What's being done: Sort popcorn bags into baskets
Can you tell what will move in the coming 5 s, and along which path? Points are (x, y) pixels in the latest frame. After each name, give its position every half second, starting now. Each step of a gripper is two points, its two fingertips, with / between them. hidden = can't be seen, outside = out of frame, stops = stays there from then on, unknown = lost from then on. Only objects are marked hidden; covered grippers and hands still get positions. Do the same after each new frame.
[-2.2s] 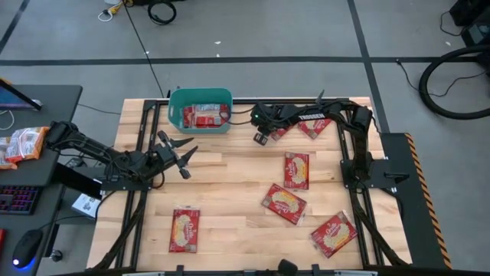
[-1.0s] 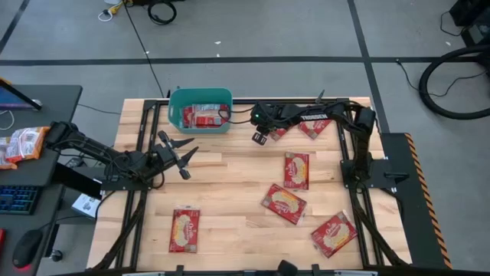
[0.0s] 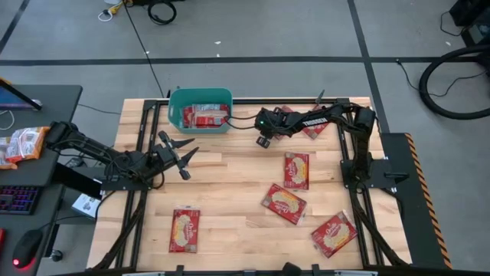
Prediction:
red popcorn bag: (281, 123) hidden hidden (227, 120) (214, 115) (201, 109) (202, 100) (205, 112) stops
robot's right gripper: (263, 130)/(265, 127) (256, 132)/(256, 132) (242, 116)/(242, 116) (226, 116)/(226, 116) (205, 106)/(205, 106) (200, 93)/(200, 93) (208, 95)/(208, 94) (216, 105)/(216, 104) (219, 106)/(219, 101) (238, 117)/(239, 112) (251, 129)/(253, 124)

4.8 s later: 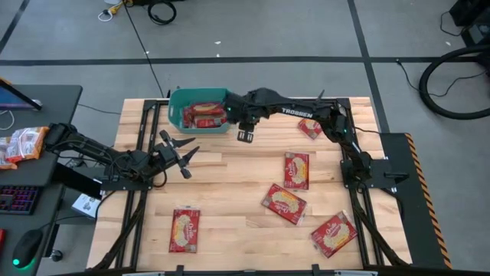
red popcorn bag: (315, 123) (315, 123) (315, 123) (315, 123) (316, 123) (314, 123) (290, 124) (261, 124) (241, 127) (226, 130) (206, 123)
robot's right gripper: (245, 126)/(246, 120) (263, 129)/(265, 124) (288, 128)/(292, 124) (299, 125)/(304, 122) (296, 127)/(300, 124) (299, 127)/(299, 127) (275, 129)/(275, 128) (253, 118)/(254, 118) (242, 118)/(242, 117) (223, 126)/(223, 126) (201, 113)/(201, 113)

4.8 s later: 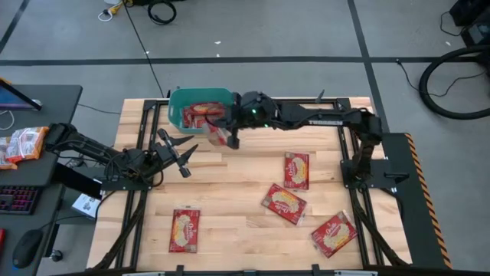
red popcorn bag: (216, 130) (192, 111) (203, 113) stops
robot's left gripper: (194, 136)/(199, 144) (195, 136)/(199, 144) (195, 137)/(199, 145) (196, 138)/(200, 146) (197, 144)/(201, 152) (203, 149)/(206, 157) (219, 161)/(220, 169) stops
robot's right gripper: (213, 122)/(213, 122) (193, 99)/(193, 98) (224, 97)/(225, 94) (226, 110)/(226, 105) (233, 123)/(233, 119) (249, 146)/(250, 141) (272, 167)/(274, 163) (275, 186)/(276, 181) (278, 193)/(278, 183) (290, 185)/(289, 174) (289, 188)/(287, 179)

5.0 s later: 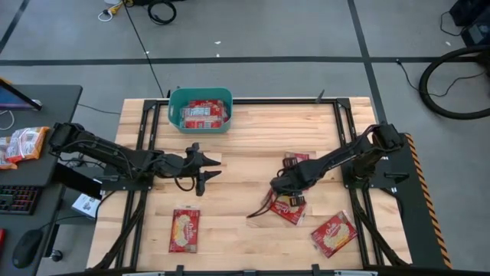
red popcorn bag: (296, 171) (299, 169) (300, 170) (286, 163) hidden (214, 110) (203, 98) (204, 109) stops
robot's left gripper: (221, 164)/(222, 172) (221, 164)/(222, 172) (221, 164)/(222, 172) (217, 172)/(217, 180) (217, 164)/(218, 173) stops
robot's right gripper: (289, 188)/(287, 179) (290, 188)/(289, 180) (287, 184)/(287, 183) (274, 164)/(274, 164) (258, 129)/(258, 129) (224, 101)/(224, 101) (200, 83)/(200, 82) (202, 89)/(204, 86) (198, 94)/(200, 91) (209, 92)/(212, 89) (208, 95)/(210, 92)

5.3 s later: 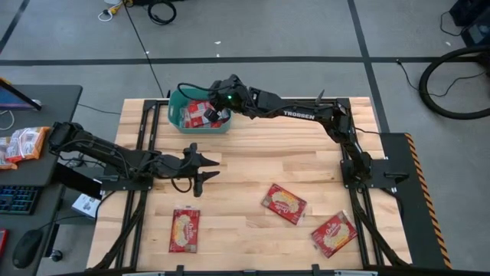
robot's left gripper: (220, 164)/(221, 172) (220, 164)/(221, 172) (220, 164)/(221, 172) (220, 164)/(221, 172) (220, 164)/(221, 172) (220, 163)/(222, 171) (222, 167)/(222, 175) (201, 218)/(197, 226) (177, 231)/(178, 242) (165, 236)/(162, 247) (174, 234)/(166, 240)
robot's right gripper: (208, 95)/(210, 92) (207, 96)/(210, 93) (205, 102)/(207, 98) (222, 111)/(225, 107) (262, 131)/(264, 127) (279, 150)/(279, 149) (286, 172)/(286, 171) (270, 194)/(270, 193) (250, 189)/(250, 188) (245, 191)/(245, 190) (244, 191)/(244, 190)

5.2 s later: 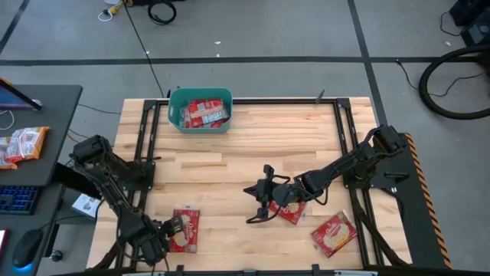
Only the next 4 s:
robot's left gripper: (171, 232)/(163, 236) (177, 230)/(169, 232) (179, 234)/(176, 235) (180, 233)/(180, 233) (179, 223)/(178, 225) (189, 215)/(186, 224) (193, 213)/(190, 222) (201, 204)/(200, 213) (212, 201)/(211, 210)
robot's right gripper: (244, 191)/(244, 190) (244, 193)/(245, 192) (245, 193)/(245, 192) (245, 193)/(245, 193) (243, 202)/(243, 201) (274, 207)/(275, 201) (308, 206)/(310, 198) (307, 208)/(311, 202) (305, 202)/(305, 201)

